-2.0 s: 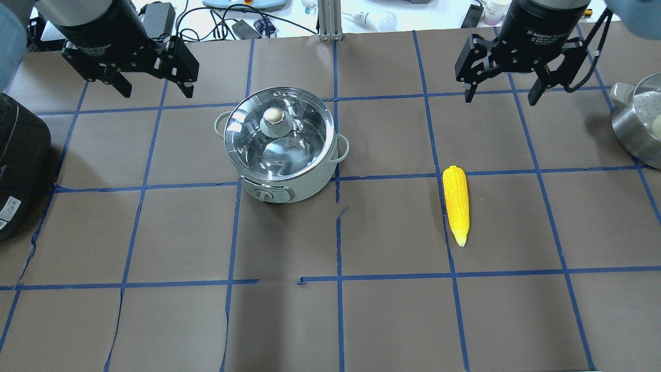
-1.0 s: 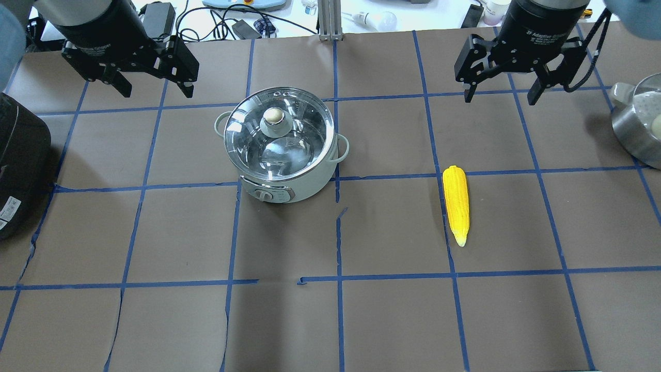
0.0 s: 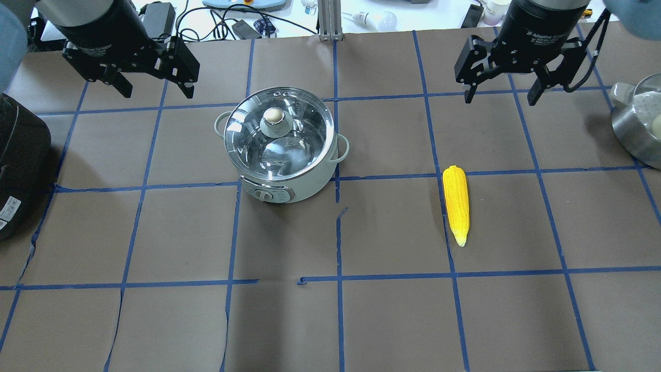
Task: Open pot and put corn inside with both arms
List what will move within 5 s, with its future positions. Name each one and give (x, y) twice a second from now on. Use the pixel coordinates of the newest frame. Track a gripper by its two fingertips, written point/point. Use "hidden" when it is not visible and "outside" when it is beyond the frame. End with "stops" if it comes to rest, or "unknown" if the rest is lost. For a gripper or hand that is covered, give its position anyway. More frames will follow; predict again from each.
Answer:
robot's left gripper: (132, 93)/(189, 93) (131, 92)/(188, 92) (133, 93)/(190, 93) (134, 94)/(191, 93) (135, 94)/(191, 93) (134, 94)/(190, 93) (138, 95)/(194, 93) (176, 90)/(229, 83) (236, 105)/(281, 99) (249, 115)/(290, 110) (253, 117)/(293, 113)
robot's right gripper: (469, 99)/(527, 101) (469, 99)/(527, 101) (469, 99)/(527, 101) (469, 99)/(527, 101) (469, 99)/(527, 101) (469, 99)/(527, 101) (469, 99)/(527, 101) (470, 97)/(528, 99) (466, 101)/(521, 102) (448, 139)/(494, 141) (435, 175)/(476, 177)

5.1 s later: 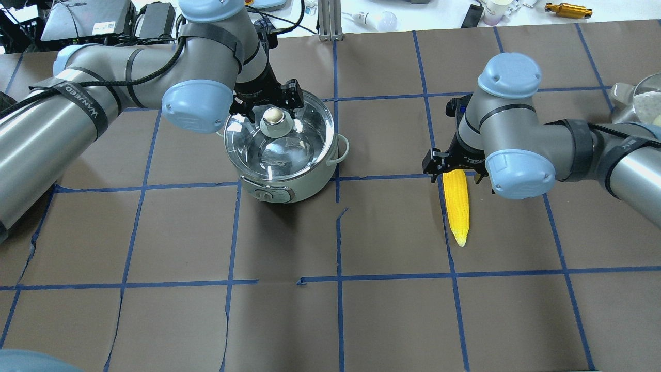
glass pot lid: (280, 133) (279, 131) (261, 117) (180, 106) (152, 122) (146, 144) (139, 165) (138, 170) (138, 173) (144, 176) (145, 176)
yellow corn cob: (456, 204) (456, 204) (456, 204) (456, 191) (410, 168) (352, 145) (293, 121) (284, 134) (287, 143) stops
robot's left gripper: (254, 118)/(293, 113) (263, 118)/(289, 115) (253, 101)/(275, 98) (162, 85)/(184, 81) (110, 110)/(131, 108) (122, 144)/(141, 142) (126, 154)/(145, 153) (126, 156)/(144, 154) (125, 158)/(144, 157) (117, 156)/(146, 154) (111, 122)/(151, 118)
robot's right gripper: (435, 178)/(475, 179) (439, 182)/(477, 185) (439, 189)/(475, 191) (447, 181)/(465, 183) (426, 120)/(446, 123) (340, 87)/(357, 90) (285, 98)/(300, 99) (279, 116)/(297, 118) (274, 99)/(315, 103) (351, 73)/(396, 81) (421, 104)/(471, 109)

